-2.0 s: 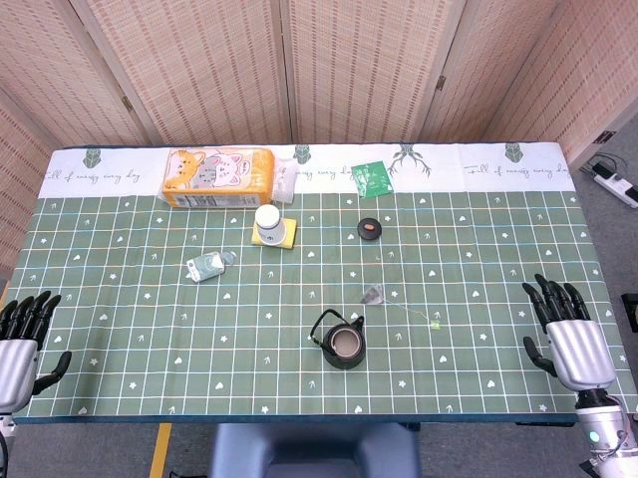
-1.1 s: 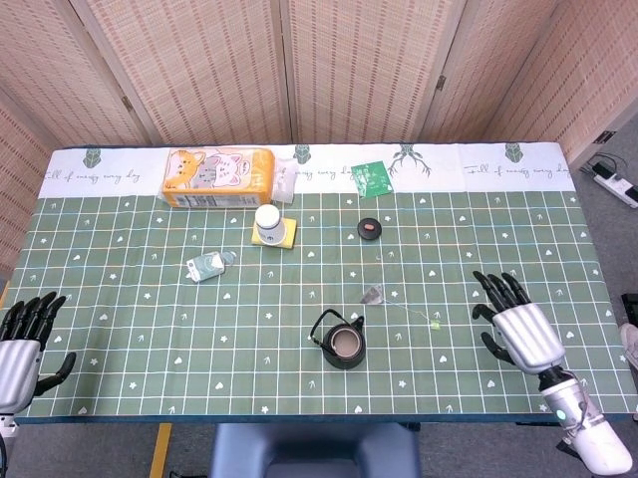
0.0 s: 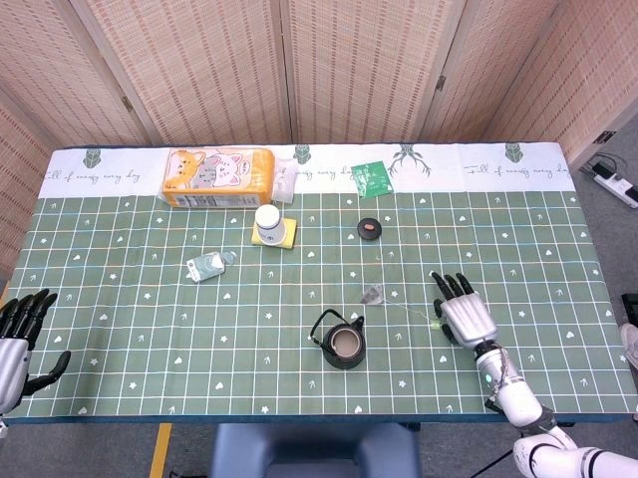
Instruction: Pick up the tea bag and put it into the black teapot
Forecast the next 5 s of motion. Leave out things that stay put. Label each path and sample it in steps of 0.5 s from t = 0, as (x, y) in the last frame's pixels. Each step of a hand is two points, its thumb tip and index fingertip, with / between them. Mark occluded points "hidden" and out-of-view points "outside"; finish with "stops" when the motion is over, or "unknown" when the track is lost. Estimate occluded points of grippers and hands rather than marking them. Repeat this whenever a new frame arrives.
pyramid tea bag: (373, 295) (373, 295) (373, 295) (373, 295) (373, 295) (373, 295) (414, 319) (342, 290) (369, 324) (298, 299) hidden
left robot hand: (68, 353)/(56, 295) (68, 354)/(56, 296) (68, 354)/(55, 296) (67, 355)/(55, 296) (68, 356)/(57, 297) (67, 356)/(55, 298) (62, 354)/(48, 295) (57, 354)/(41, 295) (51, 354)/(35, 295) stops
right robot hand: (444, 326)/(439, 316) (441, 328)/(437, 320) (439, 328)/(435, 321) (436, 328)/(433, 322) (436, 328)/(434, 323) (429, 313)/(428, 309) (405, 291)/(404, 285) (372, 286)/(370, 281) (352, 290)/(349, 284) (348, 301)/(344, 294) (346, 310)/(342, 303)

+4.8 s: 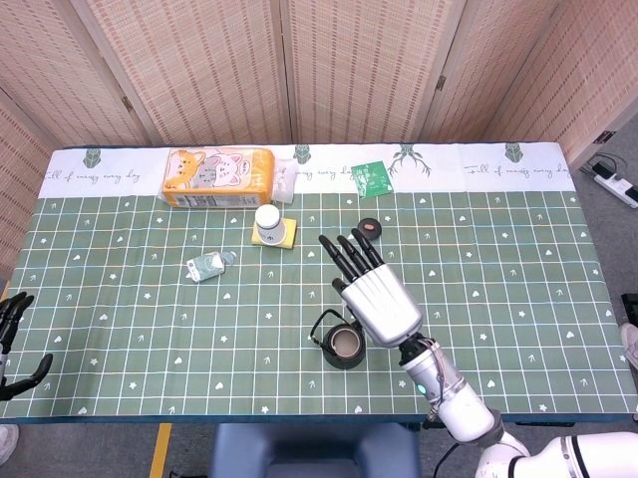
pyramid tea bag: hidden (332, 329) (340, 336) (347, 343) stops
left robot hand: (50, 356)/(33, 297) (48, 356)/(30, 297) (48, 356)/(30, 297) (48, 355)/(30, 296) (49, 355)/(32, 297) (48, 352)/(30, 295) (47, 352)/(28, 295) (46, 351)/(26, 294) (44, 351)/(22, 293) stops
right robot hand: (348, 306)/(344, 298) (342, 317)/(338, 310) (346, 323)/(343, 317) (351, 330)/(348, 325) (377, 339)/(374, 334) (409, 344)/(394, 323) (400, 352)/(378, 321) (385, 360)/(357, 326) (381, 369)/(355, 338) (380, 372)/(353, 341) (372, 371)/(346, 342)

